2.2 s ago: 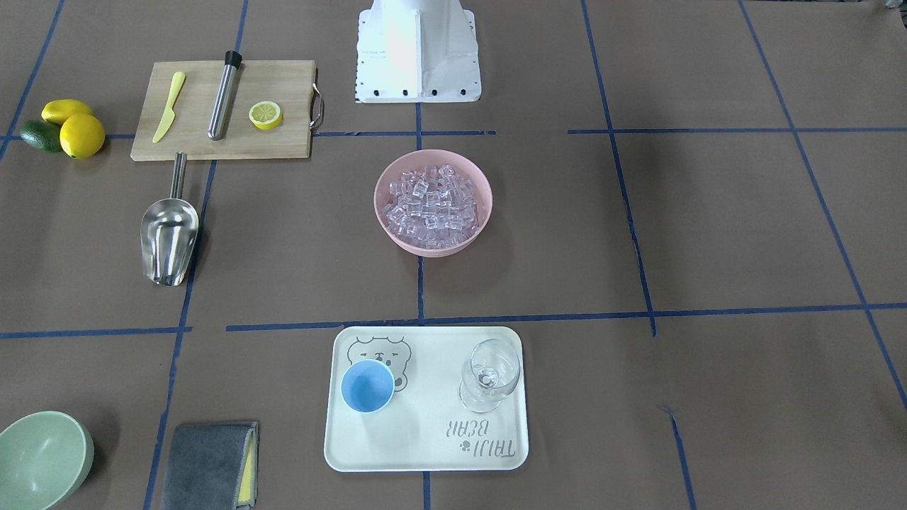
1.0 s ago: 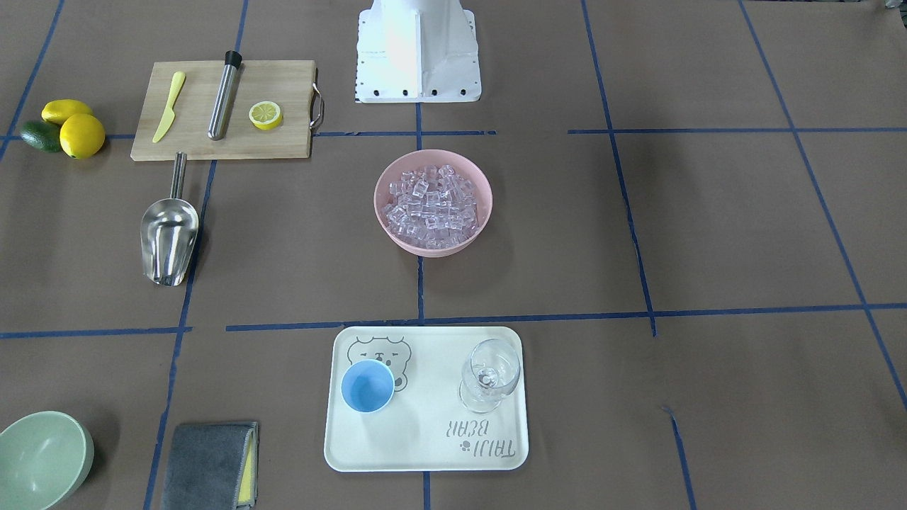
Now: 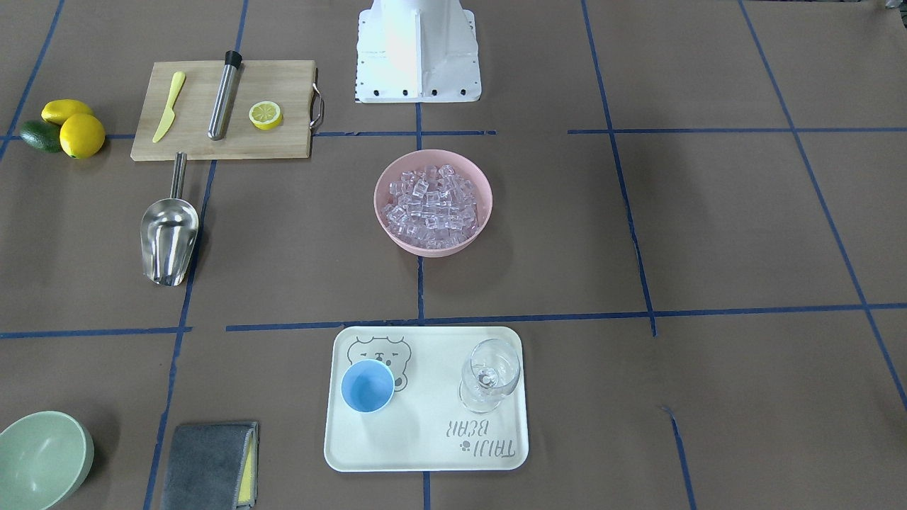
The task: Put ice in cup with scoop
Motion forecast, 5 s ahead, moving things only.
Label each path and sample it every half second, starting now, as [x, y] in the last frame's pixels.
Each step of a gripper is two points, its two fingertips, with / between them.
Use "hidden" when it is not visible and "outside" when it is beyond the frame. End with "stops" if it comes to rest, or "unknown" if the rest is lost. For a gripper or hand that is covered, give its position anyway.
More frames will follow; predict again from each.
robot's left gripper: outside outside/[858, 214] [786, 264]/[740, 219] [645, 271]/[615, 226] [536, 244]/[522, 201] [510, 237]/[503, 197] [497, 239]/[491, 199] [490, 238]/[484, 198] stops
robot's right gripper: outside outside outside outside outside outside outside outside [6, 181]/outside [139, 156]/[82, 166] [191, 162]/[141, 166]

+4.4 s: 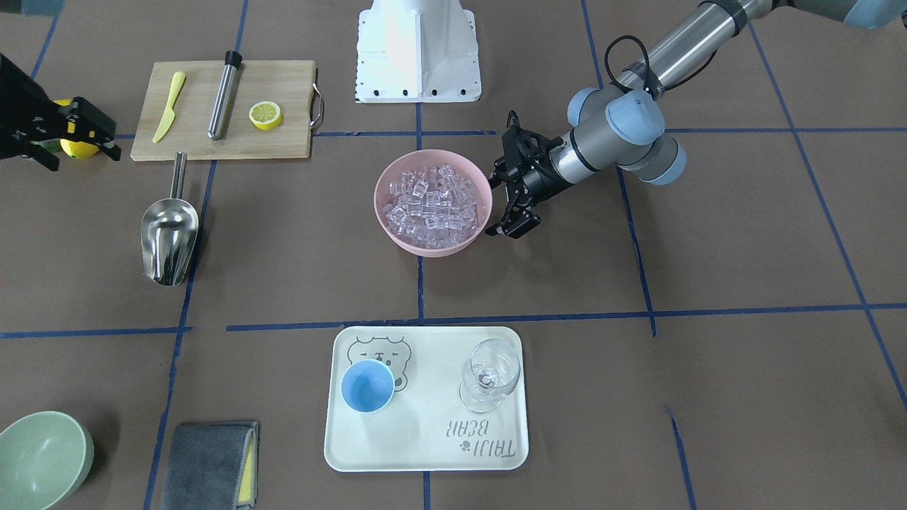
metal scoop: [170, 229] [170, 229] [170, 229] [170, 229] [170, 229] [177, 224] [185, 218] [197, 210] [241, 195] [292, 185] [325, 174]
robot's right gripper: [115, 157]/[58, 166] [188, 160]/[137, 165] [195, 168]/[148, 171] [199, 168]/[157, 171] [202, 168]/[163, 171] [190, 171]/[179, 172] [190, 163]/[178, 164] [200, 154]/[188, 158] [207, 158]/[197, 166] [237, 150]/[228, 158] [275, 112]/[265, 120]

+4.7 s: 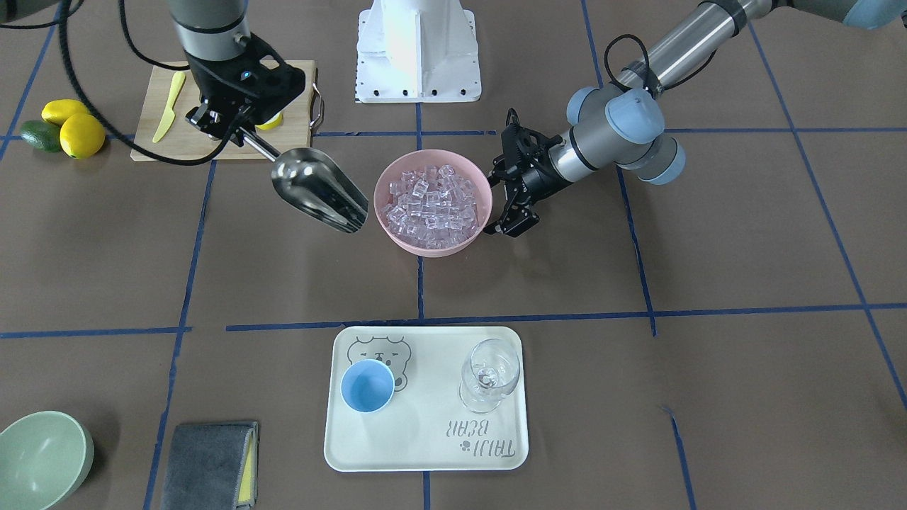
metal scoop: [309, 181] [333, 170] [358, 159] [382, 148] [381, 150] [387, 162] [399, 179] [409, 194] [403, 189] [397, 181] [391, 169]
single clear ice cube: [448, 237] [448, 237] [448, 237] [448, 237] [448, 237] [449, 245] [451, 259] [452, 271] stops
clump of clear ice cubes: [424, 208] [424, 208] [424, 208] [424, 208] [424, 208] [427, 210] [431, 214] [434, 216] [427, 210] [421, 201] [415, 188]
robot's right gripper: [250, 135]/[241, 143] [287, 107]/[277, 115] [334, 82]/[325, 89] [338, 79]/[330, 86] [336, 81]/[328, 87] [350, 108]/[343, 115] [360, 137]/[353, 144] [356, 155]/[350, 162] [338, 157]/[331, 164] [331, 156]/[324, 163] [323, 144]/[316, 152]

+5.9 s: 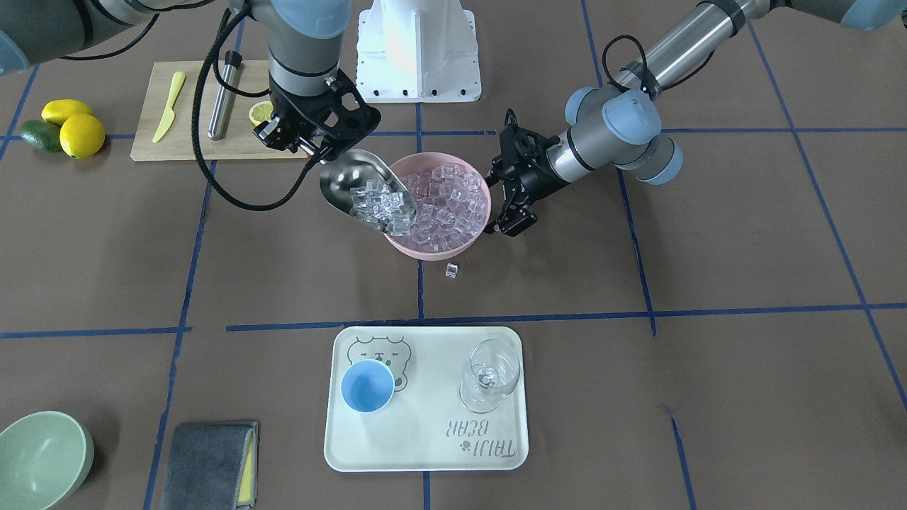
metal scoop: [360, 186] [349, 234] [337, 282] [326, 317] [314, 314] [303, 312] stops
clump of clear ice cubes: [381, 207] [365, 254] [349, 302] [335, 337] [327, 336] [319, 335] [324, 339] [339, 355] [359, 377] [368, 388] [368, 388]
robot's right gripper: [304, 141]/[294, 148] [303, 155]/[291, 162] [317, 210]/[304, 215] [307, 241]/[293, 245] [273, 238]/[259, 244] [247, 227]/[234, 235] [241, 230]/[228, 238] [232, 227]/[219, 236] stops

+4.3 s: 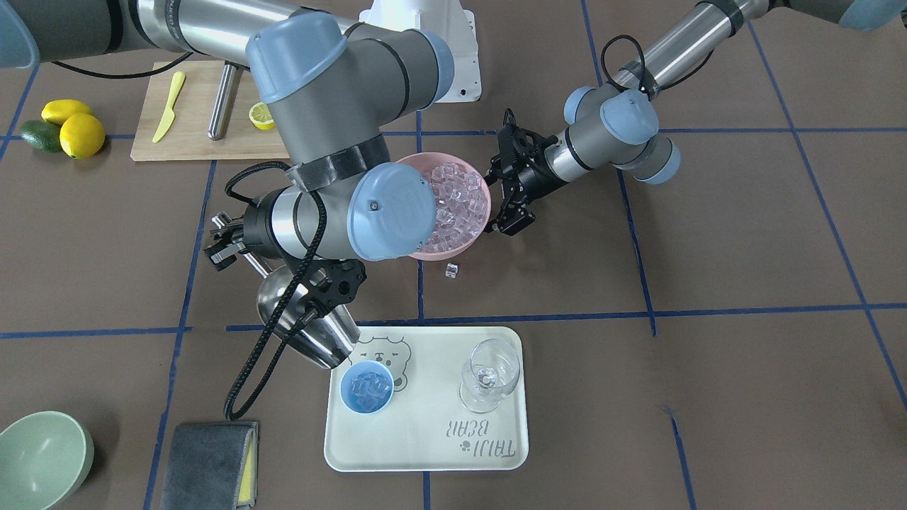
metal scoop: [299, 309] [298, 310] [297, 311] [252, 301] [168, 281] [118, 260] [101, 242] [122, 235] [144, 228] [161, 223] [164, 223]
robot's right gripper: [232, 227]/[219, 236] [232, 227]/[219, 235] [240, 224]/[226, 233] [213, 224]/[198, 232] [155, 202]/[139, 206] [150, 180]/[135, 180] [139, 163]/[125, 162] [164, 151]/[152, 150] [184, 158]/[172, 158] [188, 156]/[176, 156] [193, 155]/[182, 154]

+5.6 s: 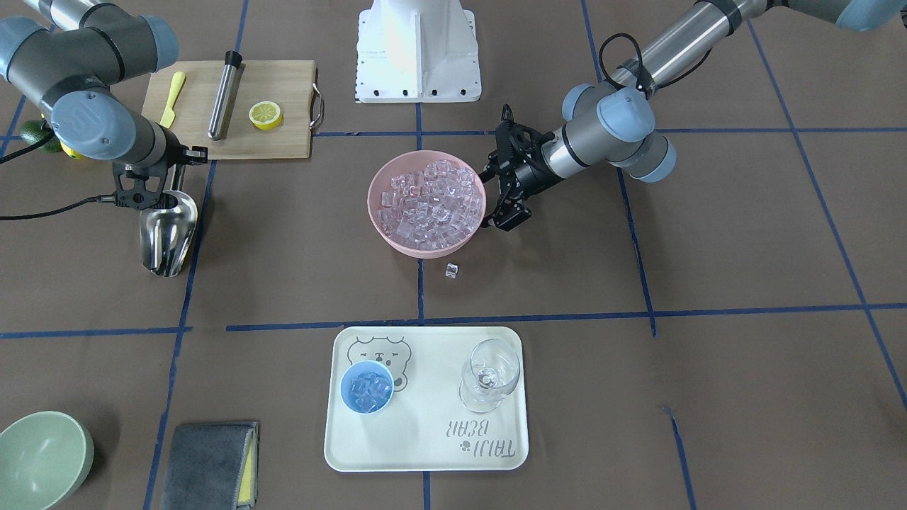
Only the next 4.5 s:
robot's left gripper: [478, 226]/[474, 186] [477, 225]/[473, 185] [476, 224]/[472, 184] [476, 224]/[473, 184] [478, 224]/[475, 184] [479, 224]/[476, 184] [481, 225]/[477, 185] [533, 256]/[521, 215] [637, 303]/[609, 260] [784, 345]/[738, 303]
robot's right gripper: [192, 160]/[180, 159] [207, 164]/[182, 163] [203, 184]/[150, 180] [129, 226]/[68, 216] [30, 276]/outside outside outside outside stops

